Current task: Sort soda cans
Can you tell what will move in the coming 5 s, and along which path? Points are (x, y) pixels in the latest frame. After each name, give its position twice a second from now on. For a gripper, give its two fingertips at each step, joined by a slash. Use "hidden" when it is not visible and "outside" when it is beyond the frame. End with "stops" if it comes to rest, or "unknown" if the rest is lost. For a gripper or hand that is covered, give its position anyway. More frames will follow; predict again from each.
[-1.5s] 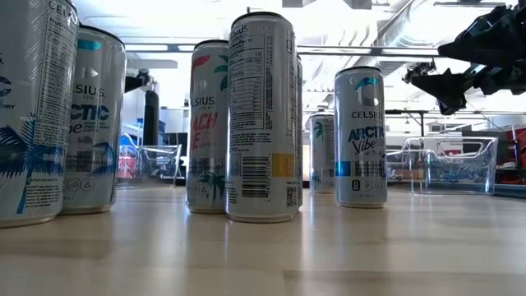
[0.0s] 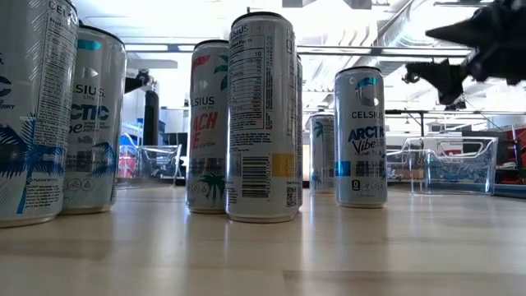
Celsius Arctic Vibe can: (360, 137) (360, 137) (360, 137) (360, 137) (360, 137) (360, 137) (359, 138) (390, 57) hidden hidden hidden
robot's left gripper: (143, 84)/(130, 58) (144, 73)/(132, 40) (145, 75)/(136, 43) (145, 75)/(136, 43) (145, 75)/(136, 44) (145, 75)/(136, 44) (145, 75)/(136, 45) (145, 76)/(136, 45) (145, 75)/(136, 46) (145, 71)/(138, 42) (145, 69)/(138, 40)
robot's right gripper: (421, 32)/(404, 64) (410, 39)/(403, 70) (420, 39)/(399, 65) (393, 15)/(373, 46) (355, 35)/(340, 64) (341, 67)/(329, 88) (348, 90)/(339, 104) outside/(354, 26) outside outside outside

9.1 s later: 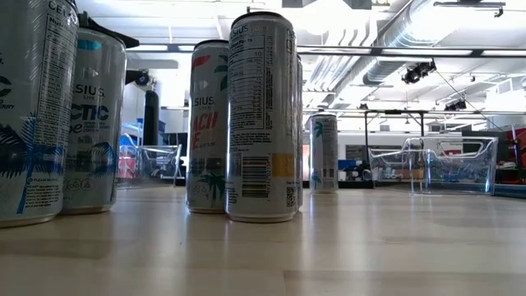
robot's right gripper: outside outside/(460, 3) outside/(507, 48) outside outside outside outside outside outside outside/(502, 98) (521, 34)/(467, 57)

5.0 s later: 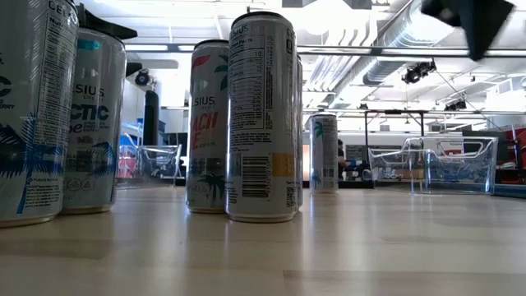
Celsius Peach Vibe can: (324, 154) (324, 154) (324, 154) (324, 154) (325, 154) (327, 150) (344, 127) (388, 100) (430, 106) (462, 141) (463, 145)
robot's right gripper: (521, 34)/(467, 57) (335, 33)/(332, 40) (303, 92)/(306, 96) (309, 118)/(315, 122) (316, 125)/(321, 129) (319, 124)/(323, 127) (336, 90)/(339, 93) (385, 66)/(392, 68) (419, 81)/(429, 81) (444, 114)/(452, 111) (447, 120)/(455, 118)

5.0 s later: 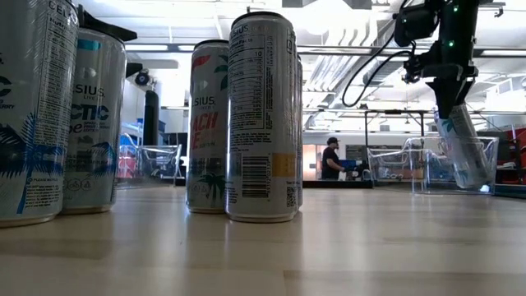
Celsius Peach Vibe can: (463, 145) (455, 149) (463, 150) (469, 150) (472, 150) (480, 150) stops
clear plastic bin: (434, 165) (441, 165) stops
robot's right gripper: (447, 120)/(455, 118) (438, 121)/(448, 120) (448, 121)/(456, 120) (446, 120)/(454, 120) (453, 120)/(461, 120) (456, 119)/(465, 120) (433, 105)/(443, 106) (337, 66)/(342, 78) (303, 29)/(301, 49) (253, 62)/(260, 76) (247, 97)/(259, 105)

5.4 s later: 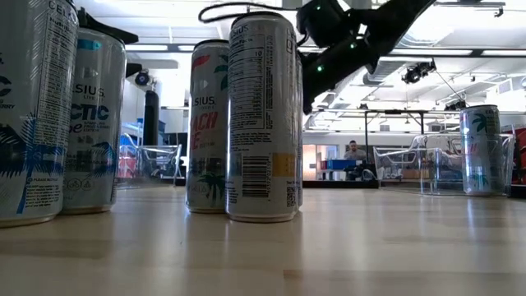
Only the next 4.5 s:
Celsius Arctic Vibe can: hidden hidden (385, 40) (491, 2) hidden hidden hidden hidden hidden hidden
robot's left gripper: (143, 67)/(141, 41) (144, 68)/(141, 42) (143, 67)/(141, 40) (143, 60)/(139, 32) (141, 54)/(137, 24) stops
robot's right gripper: (249, 119)/(260, 125) (257, 84)/(266, 92) outside outside outside outside outside outside outside outside

